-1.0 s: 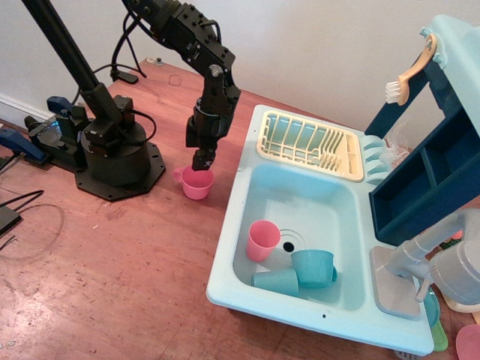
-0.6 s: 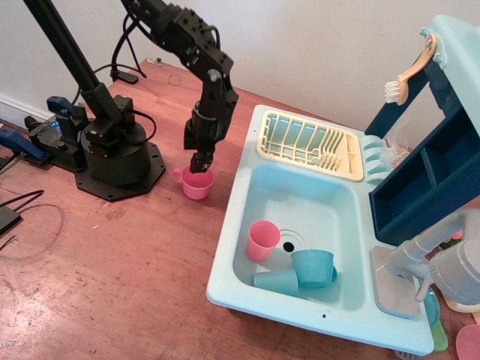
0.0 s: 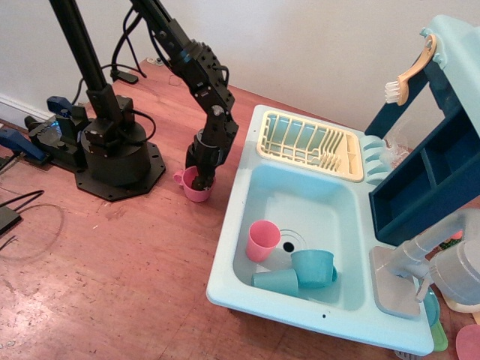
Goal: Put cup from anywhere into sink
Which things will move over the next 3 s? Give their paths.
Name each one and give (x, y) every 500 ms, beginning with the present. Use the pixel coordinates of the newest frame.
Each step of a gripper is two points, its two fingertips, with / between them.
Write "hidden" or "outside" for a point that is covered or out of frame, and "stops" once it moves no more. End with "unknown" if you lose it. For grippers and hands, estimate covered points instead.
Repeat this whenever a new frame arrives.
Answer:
pink mug with handle: (197, 184) (200, 187) (193, 184) (217, 148) (298, 165) (289, 205) (277, 229)
pink tumbler: (263, 241) (263, 241) (263, 241) (263, 241) (263, 241) (257, 241) (253, 250)
black robot gripper: (198, 189)/(195, 177) (201, 192)/(199, 184) (193, 185)/(193, 178) (218, 151)/(215, 145) (300, 169)/(295, 162) (292, 212)/(287, 201) (279, 237)/(275, 224)

